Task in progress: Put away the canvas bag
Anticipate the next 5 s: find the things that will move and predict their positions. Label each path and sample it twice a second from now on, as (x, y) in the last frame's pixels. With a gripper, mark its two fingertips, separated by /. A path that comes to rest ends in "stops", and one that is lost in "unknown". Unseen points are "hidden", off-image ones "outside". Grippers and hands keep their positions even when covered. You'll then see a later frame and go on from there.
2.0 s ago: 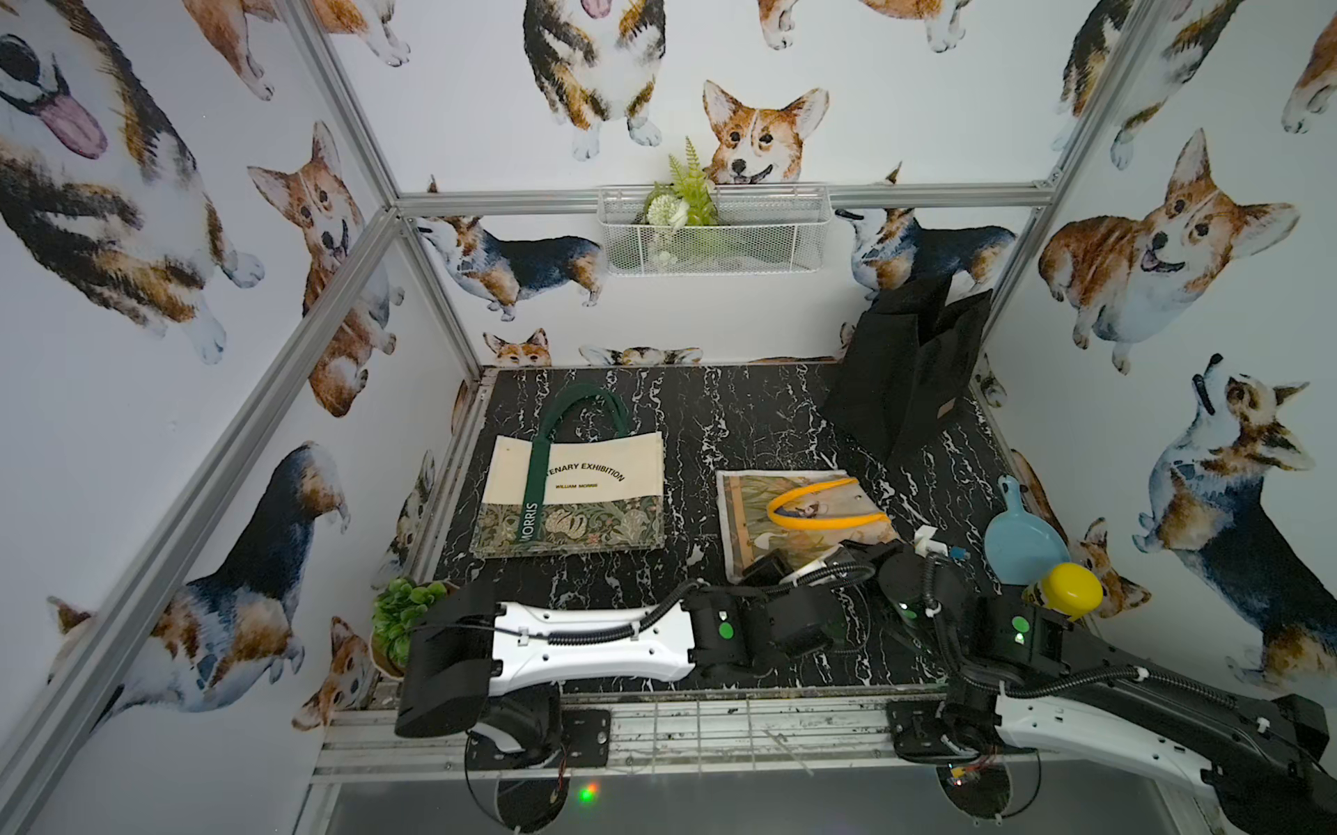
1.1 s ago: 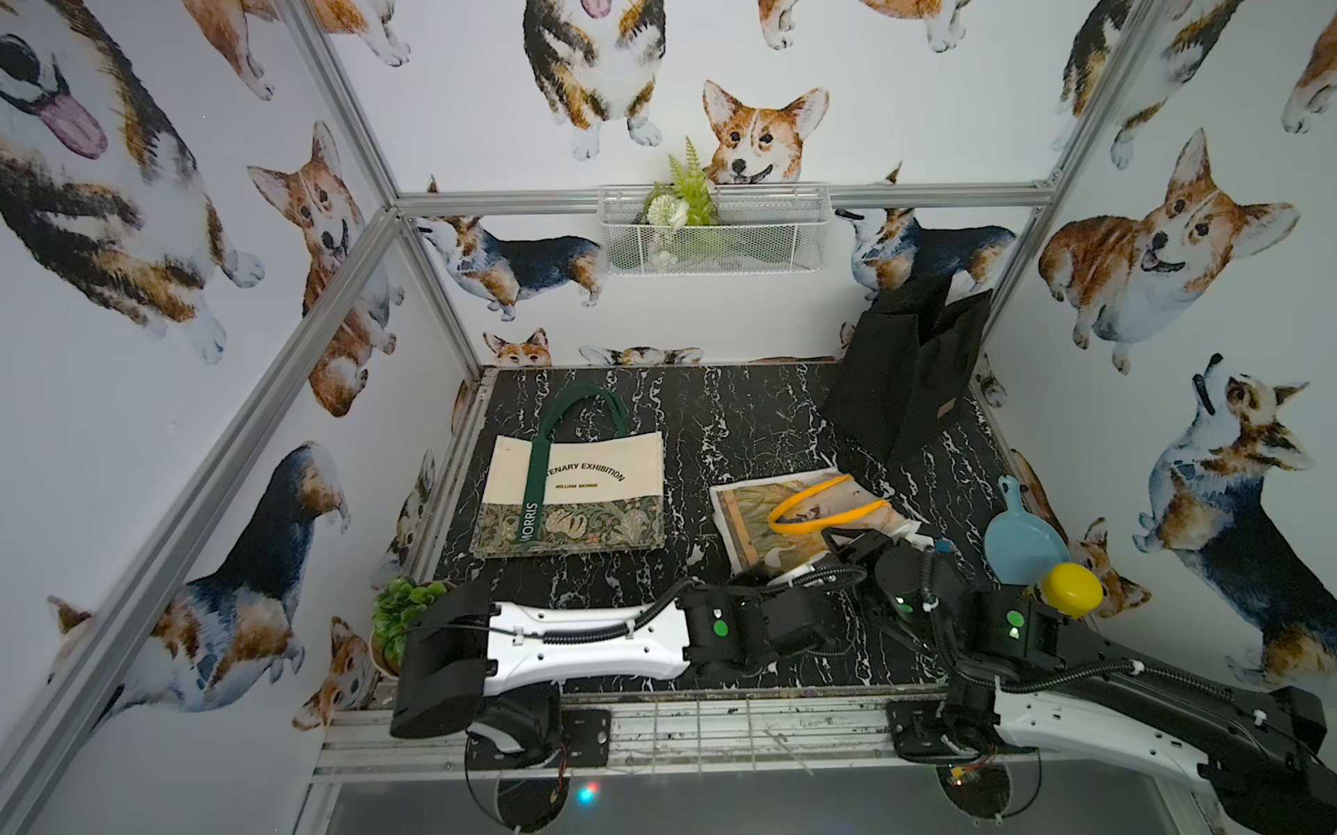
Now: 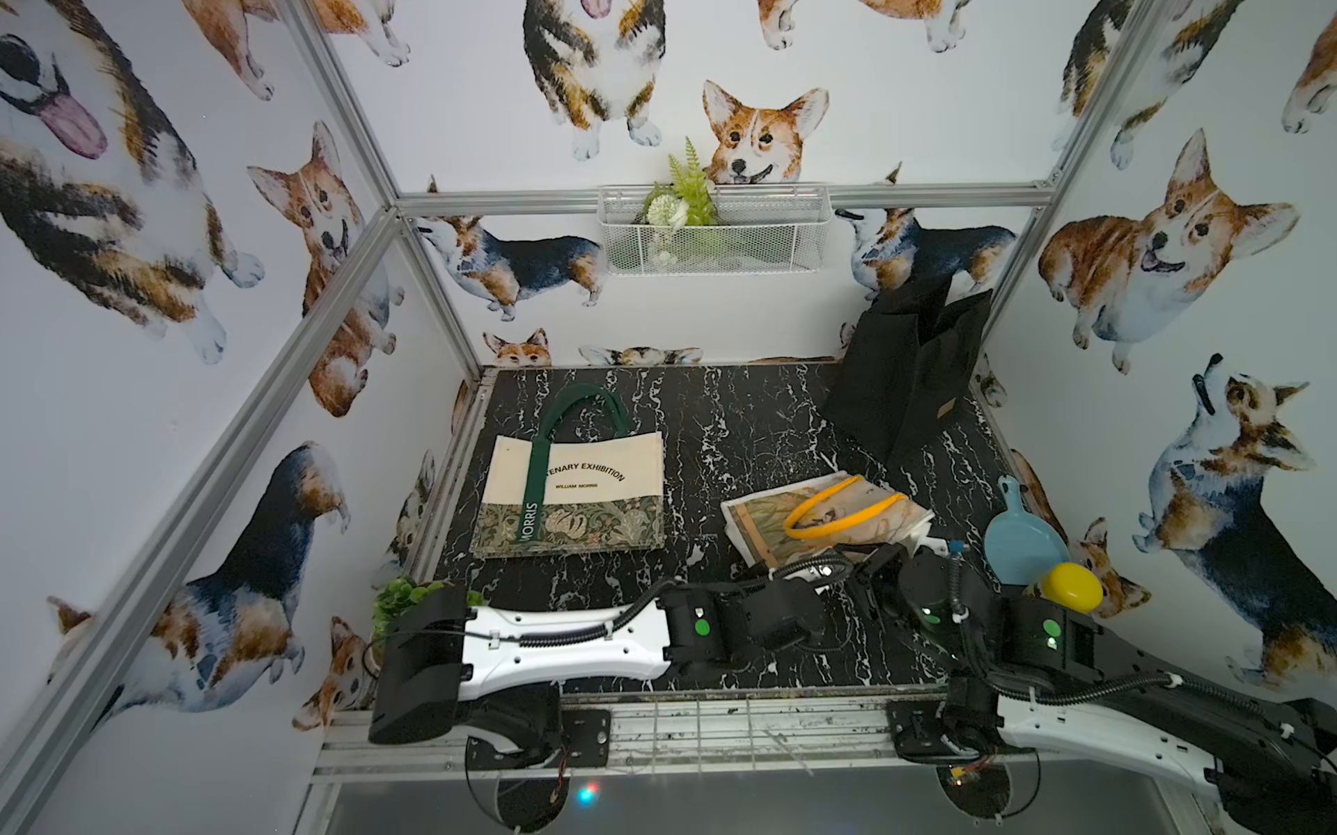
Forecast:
farm-print canvas bag with yellow handles: (823, 522) (813, 521) (810, 554) (772, 593) (788, 604) (792, 606) (795, 603) (749, 527) (648, 410) (599, 367) (591, 411)
robot's left gripper: (790, 577)/(792, 580) (775, 562)/(790, 581) (706, 525)/(732, 541) (686, 536)/(715, 547) (684, 587)/(711, 589) (698, 606)/(725, 602) (718, 604)/(719, 604) (700, 518)/(702, 517) (584, 430)/(586, 428) (535, 387)/(537, 385) (538, 482)/(540, 479)
robot's right gripper: (834, 549)/(839, 565) (813, 566)/(814, 568) (821, 618)/(822, 619) (819, 640)/(820, 641) (840, 655)/(841, 656) (842, 656)/(843, 657) (842, 655)/(843, 656) (798, 563)/(799, 564) (673, 432)/(674, 433) (638, 394)/(639, 395) (633, 477)/(634, 478)

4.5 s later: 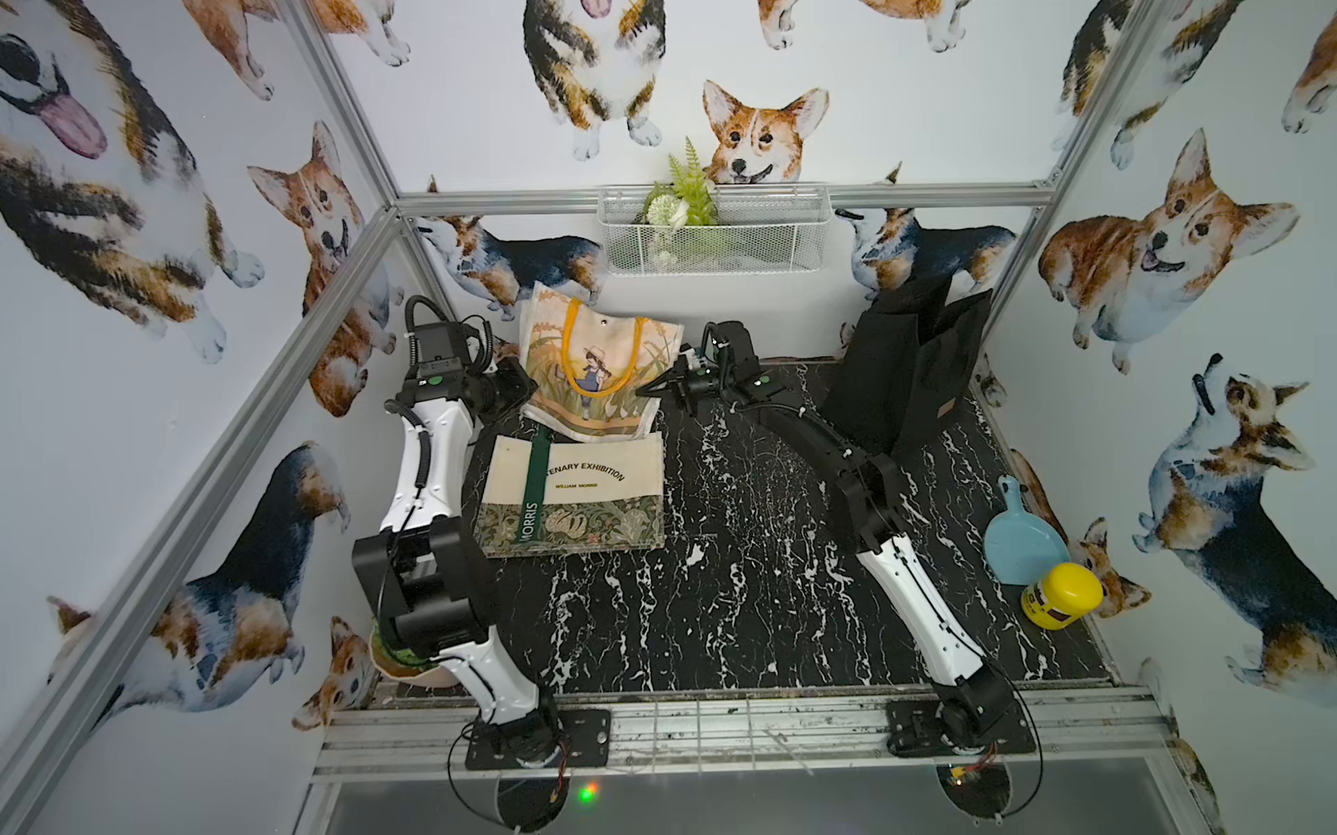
farm-print canvas bag with yellow handles: (598, 365) (590, 414) (583, 463) (582, 489) (588, 490) (589, 491) (589, 493) (590, 493) (590, 491) (587, 487) (578, 485)
robot's left gripper: (535, 387)/(537, 385) (538, 481)/(540, 479) (522, 499)/(528, 493) (490, 500)/(515, 476) (553, 528)/(562, 519) (574, 559)/(575, 558) (575, 556)/(576, 556) (575, 553)/(575, 552) (579, 551)/(579, 551) (577, 537)/(578, 537) (578, 528)/(578, 528)
robot's right gripper: (638, 394)/(639, 395) (633, 477)/(634, 478) (631, 497)/(631, 498) (653, 499)/(667, 516) (671, 513)/(671, 513) (631, 541)/(631, 541) (612, 511)/(613, 511) (630, 367)/(638, 383) (679, 476)/(699, 492) (655, 503)/(674, 519) (619, 488)/(637, 507)

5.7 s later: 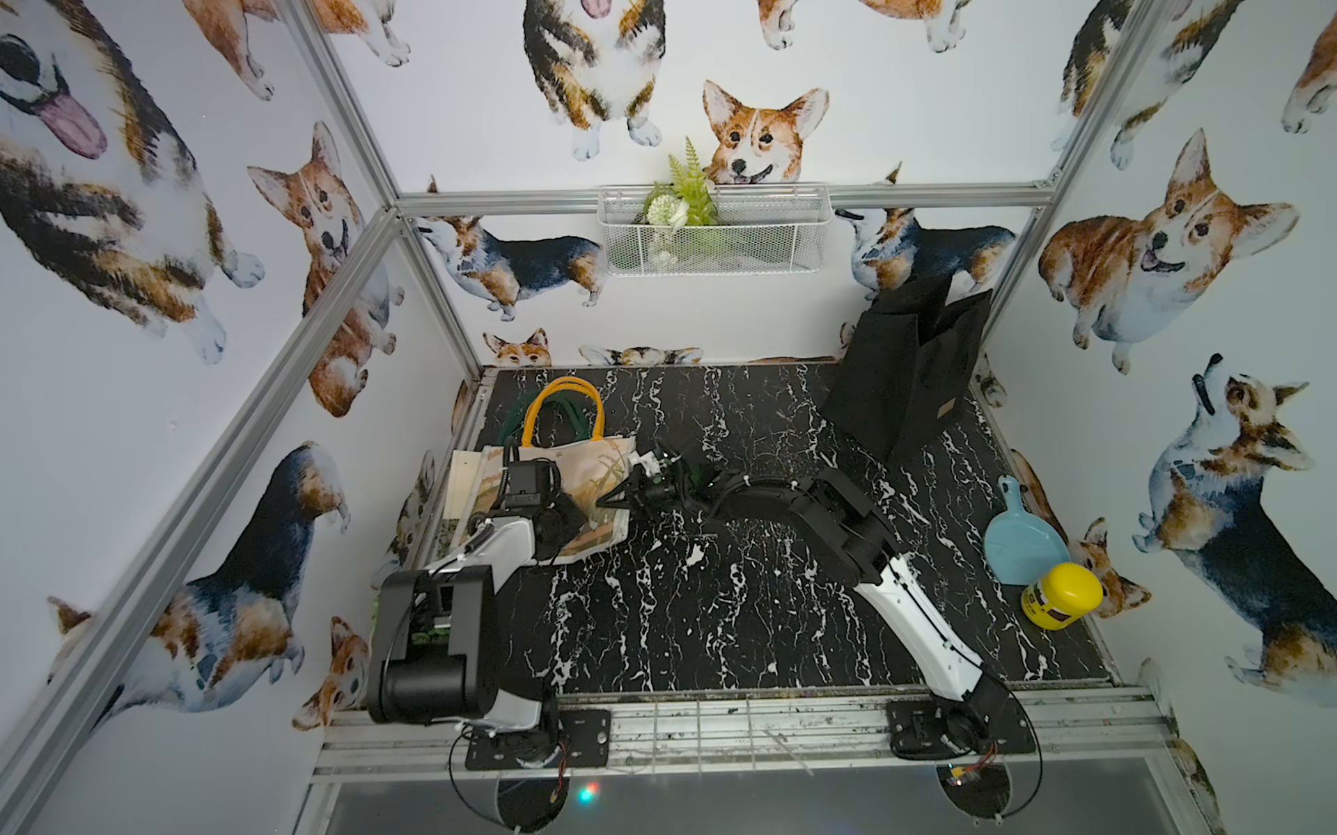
farm-print canvas bag with yellow handles: (552, 491) (664, 493) (754, 582) (757, 588) (759, 592) (760, 587) (757, 569) (745, 557) (733, 559) (731, 576) (726, 581)
cream canvas bag with green handles: (537, 493) (650, 495) (733, 587) (736, 588) (737, 588) (737, 584) (737, 579) (732, 574) (725, 572) (725, 580) (720, 583)
robot's left gripper: (575, 525)/(575, 525) (562, 495)/(562, 495) (616, 534)/(621, 531) (655, 599)/(667, 594) (660, 596)/(672, 591) (678, 583)/(680, 582) (675, 565)/(677, 564) (662, 538)/(664, 537) (659, 541)/(661, 540) (651, 562)/(653, 561) (647, 570)/(650, 569)
robot's right gripper: (600, 506)/(601, 507) (718, 511)/(719, 513) (812, 597)/(815, 598) (827, 609)/(844, 617) (834, 622)/(844, 627) (837, 626)/(843, 629) (836, 600)/(838, 601) (825, 575)/(832, 578) (820, 583)/(834, 589) (814, 599)/(828, 606) (808, 604)/(820, 612)

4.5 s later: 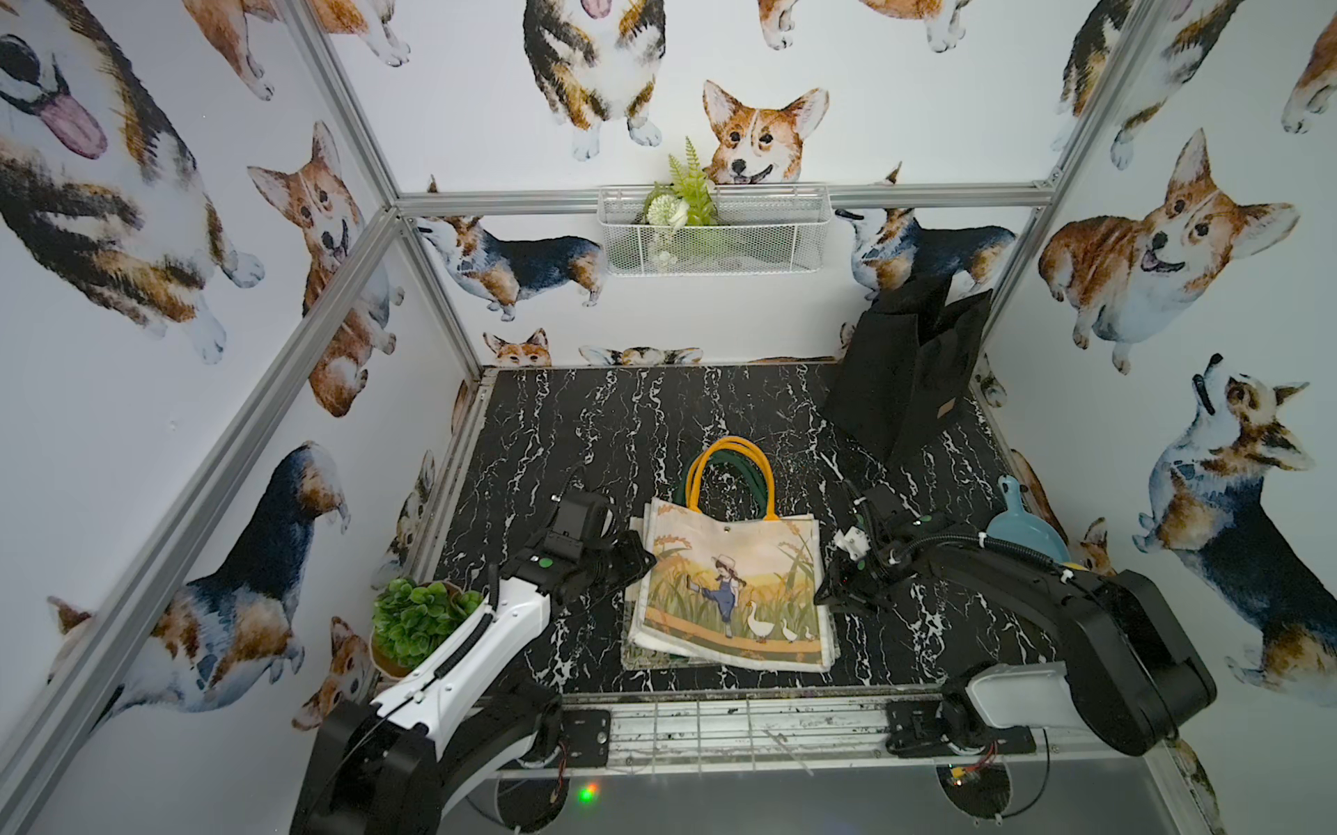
farm-print canvas bag with yellow handles: (731, 576) (726, 581) (723, 575) (719, 556) (713, 553) (716, 568) (718, 583) stops
robot's left gripper: (651, 562)/(653, 561) (647, 570)/(650, 569) (646, 571)/(648, 570) (640, 543)/(642, 541) (634, 546)/(636, 544) (633, 576)/(635, 575) (633, 584)/(635, 582) (632, 586)/(636, 583) (621, 574)/(636, 563) (676, 630)/(676, 630) (653, 636)/(653, 636)
robot's right gripper: (814, 599)/(828, 606) (808, 604)/(820, 612) (808, 597)/(809, 598) (800, 564)/(801, 565) (799, 557)/(801, 558) (803, 585)/(804, 585) (804, 592)/(805, 593) (799, 584)/(811, 592) (810, 579)/(820, 585) (730, 631)/(739, 632) (740, 635)/(746, 638)

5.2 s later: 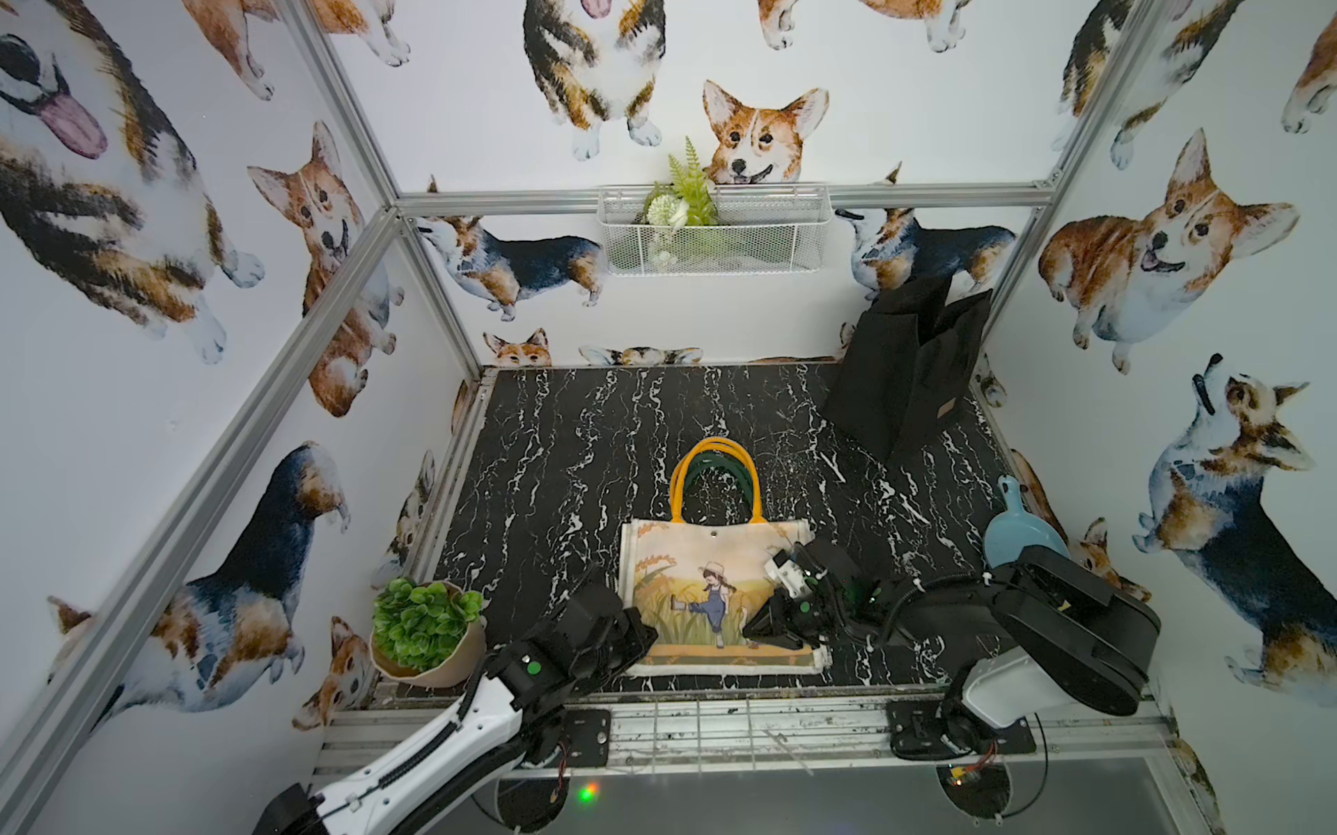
robot's left gripper: (651, 635)/(651, 635) (655, 635)/(655, 635) (656, 605)/(656, 605) (680, 574)/(680, 574) (654, 583)/(654, 583) (667, 547)/(667, 547) (668, 553)/(668, 553) (635, 581)/(658, 569) (625, 614)/(651, 599) (614, 621)/(642, 607) (627, 611)/(648, 599)
robot's right gripper: (751, 636)/(757, 640) (772, 630)/(777, 635) (773, 601)/(779, 606) (759, 573)/(764, 577) (764, 570)/(765, 572) (753, 526)/(755, 528) (757, 550)/(760, 552) (807, 583)/(827, 592) (822, 615)/(848, 625) (817, 613)/(838, 623) (809, 604)/(829, 614)

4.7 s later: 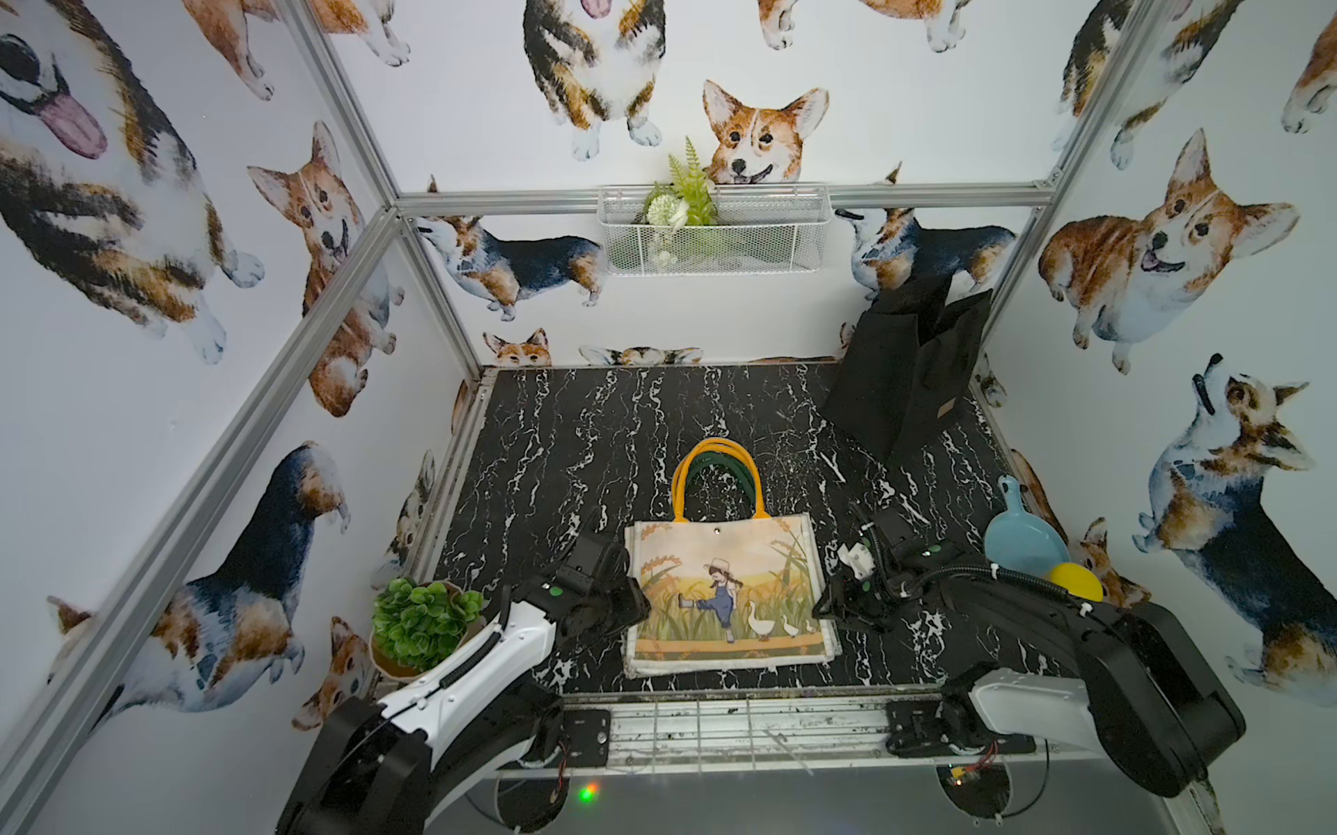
farm-print canvas bag with yellow handles: (727, 582) (719, 550) (709, 506) (703, 465) (706, 460) (710, 468) (710, 468) (710, 468) (711, 451) stops
cream canvas bag with green handles: (727, 584) (719, 553) (709, 510) (704, 471) (707, 468) (710, 470) (710, 470) (710, 470) (712, 454) stops
black fabric bag: (907, 369) (907, 369) (907, 369) (907, 369) (907, 369) (907, 369) (907, 369) (907, 369) (907, 369) (905, 378) (906, 426)
robot's left gripper: (621, 621)/(647, 607) (629, 595)/(642, 588) (620, 537)/(632, 531) (621, 481)/(631, 475) (621, 492)/(639, 480) (627, 516)/(645, 505) (672, 576)/(688, 570) (685, 550)/(700, 545) (690, 525)/(703, 520) (683, 535)/(697, 530) (674, 504)/(692, 500)
robot's right gripper: (814, 613)/(835, 623) (804, 589)/(823, 598) (782, 533)/(800, 541) (768, 483)/(785, 491) (813, 420)/(836, 430) (887, 389)/(916, 400) (904, 376)/(935, 383) (908, 376)/(936, 383) (907, 364)/(931, 370) (917, 369)/(918, 370) (948, 422)/(949, 422)

